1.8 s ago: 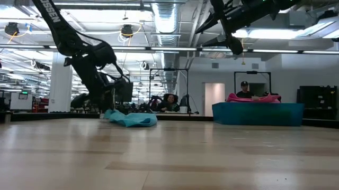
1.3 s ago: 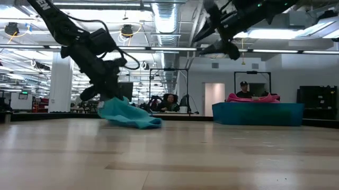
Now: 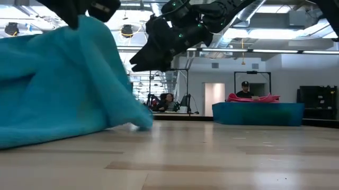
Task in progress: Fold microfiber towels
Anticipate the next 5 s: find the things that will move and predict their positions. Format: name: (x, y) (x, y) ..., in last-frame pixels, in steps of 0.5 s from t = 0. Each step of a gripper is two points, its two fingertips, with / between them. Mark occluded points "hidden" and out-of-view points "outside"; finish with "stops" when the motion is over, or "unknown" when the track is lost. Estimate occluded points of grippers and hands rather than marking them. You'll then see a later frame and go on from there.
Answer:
teal microfiber towel: (56, 90) (58, 96) (59, 105) (60, 113) (61, 120) (59, 119) (58, 117) (55, 111) (53, 106) (55, 96) (53, 97)
robot's left gripper: (81, 32)/(81, 32) (65, 41)/(65, 41) (82, 40)/(57, 35) (58, 36)/(32, 15) (21, 95)/outside (2, 112)/outside outside (3, 75)/(2, 75) (13, 61)/(13, 61) (35, 35)/(35, 35) (35, 35)/(35, 35)
robot's right gripper: (130, 63)/(133, 71) (132, 70)/(129, 77) (150, 113)/(146, 116) (156, 117)/(153, 121) (157, 118)/(155, 122) (156, 117)/(154, 121) (155, 100)/(152, 109) (156, 101)/(149, 104) (159, 108)/(158, 109) (157, 100)/(157, 100) (157, 109)/(151, 109)

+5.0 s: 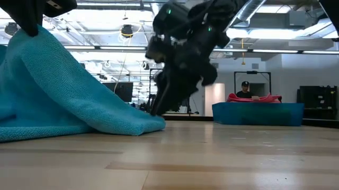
teal microfiber towel: (53, 97) (53, 97) (54, 97) (57, 97) (61, 96) (108, 78) (155, 61) (156, 62) (160, 67) (161, 82) (160, 93)
robot's left gripper: (35, 35)/(35, 35) (36, 35)/(35, 35) (39, 35)/(38, 35) (44, 36)/(43, 35) (51, 37)/(51, 37) outside outside (124, 6)/(123, 6) (130, 12)/(130, 12) (109, 41)/(109, 41) (72, 19)/(72, 19)
robot's right gripper: (157, 109)/(151, 109) (161, 122)/(157, 121) (154, 116)/(151, 116) (146, 121)/(144, 121) (168, 127)/(167, 127) (173, 29)/(173, 30) (199, 9)/(199, 9) (195, 17)/(195, 17) (197, 16)/(197, 16) (208, 27)/(208, 27) (248, 25)/(248, 25)

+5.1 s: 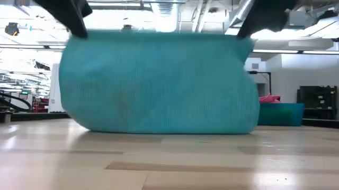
teal microfiber towel: (160, 95) (160, 107) (161, 113) (162, 117) (163, 122) (163, 125) (163, 125) (163, 125) (162, 124) (160, 122) (155, 121)
robot's left gripper: (79, 33)/(79, 33) (101, 77)/(101, 77) (117, 80)/(117, 80) (125, 78)/(125, 78) (126, 80)/(126, 81) (126, 81)/(127, 79) (125, 84)/(124, 81) (109, 104)/(109, 102) (108, 105)/(108, 103) (109, 104)/(110, 101) (111, 102)/(112, 99)
robot's right gripper: (243, 32)/(243, 32) (217, 84)/(217, 84) (221, 92)/(221, 92) (220, 100)/(220, 100) (217, 100)/(217, 99) (215, 97)/(217, 98) (234, 97)/(228, 98) (246, 128)/(240, 126) (247, 132)/(246, 132) (219, 95)/(219, 95) (183, 97)/(182, 96)

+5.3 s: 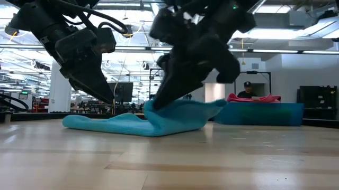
teal microfiber towel: (148, 121) (140, 113) (129, 118) (131, 119) (131, 116) (124, 117) (115, 116) (111, 116) stops
robot's left gripper: (111, 102)/(112, 100) (111, 102)/(112, 100) (90, 109)/(92, 108) (87, 126)/(87, 126) (102, 126)/(102, 126) (106, 123)/(106, 123) (102, 99)/(102, 99) (92, 74)/(93, 72) (83, 101)/(89, 89) (87, 103)/(92, 95) (91, 98)/(91, 98)
robot's right gripper: (160, 105)/(160, 104) (132, 90)/(131, 89) (114, 100)/(113, 100) (112, 104)/(112, 104) (104, 95)/(104, 95) (99, 87)/(99, 87) (89, 98)/(89, 97) (91, 96)/(92, 95) stops

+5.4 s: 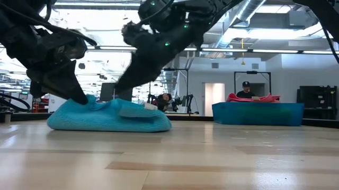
robot's left gripper: (87, 102)/(87, 102) (81, 108)/(81, 107) (80, 108)/(80, 108) (81, 107)/(81, 107) (82, 107)/(82, 107) (78, 109)/(78, 109) (78, 109)/(78, 109) (80, 108)/(80, 108) (83, 106)/(83, 106) (84, 105)/(84, 105) (74, 112)/(79, 109)
robot's right gripper: (111, 93)/(113, 94) (154, 95)/(149, 101) (133, 87)/(129, 85) (124, 109)/(122, 100) (123, 111)/(122, 105) (133, 108)/(133, 108) (148, 109)/(148, 109) (159, 106)/(160, 107) (163, 103)/(165, 105) (144, 91)/(145, 93) (152, 124)/(153, 124)

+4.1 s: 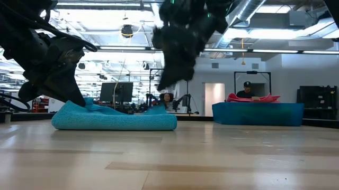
teal microfiber towel: (113, 118) (112, 120) (113, 121) (117, 122) (118, 122) (120, 123) (119, 123) (119, 122) (120, 122) (129, 120) (141, 118)
robot's left gripper: (83, 106)/(83, 106) (84, 105)/(84, 105) (69, 115)/(76, 111) (91, 79)/(98, 71) (97, 100)/(97, 100) (88, 126)/(89, 125) (102, 90)/(106, 86) (92, 106)/(104, 98) (93, 119)/(106, 111) (103, 117)/(106, 115) (115, 108)/(115, 107)
robot's right gripper: (163, 97)/(164, 99) (146, 102)/(147, 104) (151, 123)/(152, 123) (150, 112)/(151, 113) (152, 111)/(153, 112) (167, 128)/(168, 129) (167, 94)/(169, 95) (161, 106)/(171, 112) (157, 117)/(168, 120) (161, 123)/(164, 124) (163, 103)/(164, 103)

